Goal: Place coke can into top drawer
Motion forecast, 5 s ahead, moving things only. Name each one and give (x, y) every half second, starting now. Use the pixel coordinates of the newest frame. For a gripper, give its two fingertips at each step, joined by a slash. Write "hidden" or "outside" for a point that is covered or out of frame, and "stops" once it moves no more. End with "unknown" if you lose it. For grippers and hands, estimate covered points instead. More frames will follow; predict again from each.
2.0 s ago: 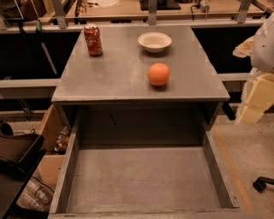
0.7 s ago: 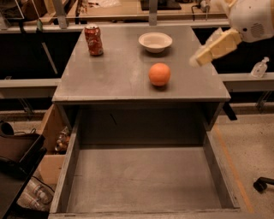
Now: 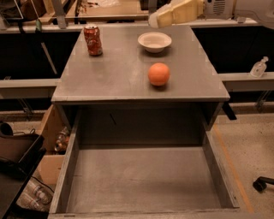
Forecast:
robot gripper: (151, 21)/(160, 12) (143, 19)/(150, 10) (128, 15)/(137, 8) (114, 16)/(125, 10) (108, 24)/(120, 18) (97, 30)/(109, 23) (95, 32)/(107, 24) (87, 38)/(100, 29) (84, 40)/(96, 31) (75, 38)/(89, 29) (75, 34)/(85, 27)

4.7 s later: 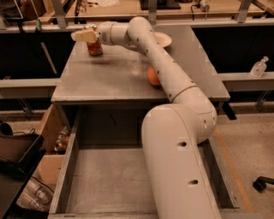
red coke can: (93, 41) (92, 41) (91, 41) (92, 37) (98, 27) (105, 16) hidden hidden (114, 22) (114, 57) (113, 92)
robot gripper: (72, 36)/(87, 27) (76, 33)/(85, 27) (77, 32)/(83, 27) (79, 29)/(85, 24) (85, 18)/(91, 13) (91, 7)/(97, 3) outside outside (93, 10)/(101, 1) (94, 48)/(103, 36) (94, 85)/(104, 71)

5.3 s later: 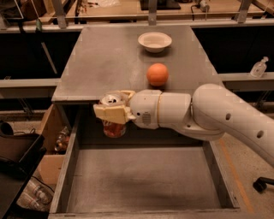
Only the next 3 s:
red coke can: (113, 115) (105, 138) (103, 153) (102, 160) (101, 160) (100, 163) (101, 168)
robot gripper: (95, 110)/(105, 95) (88, 136)/(100, 120) (88, 152)/(98, 136) (88, 159)/(98, 143) (87, 159)/(98, 143) (84, 164)/(98, 142) (81, 174)/(102, 139)

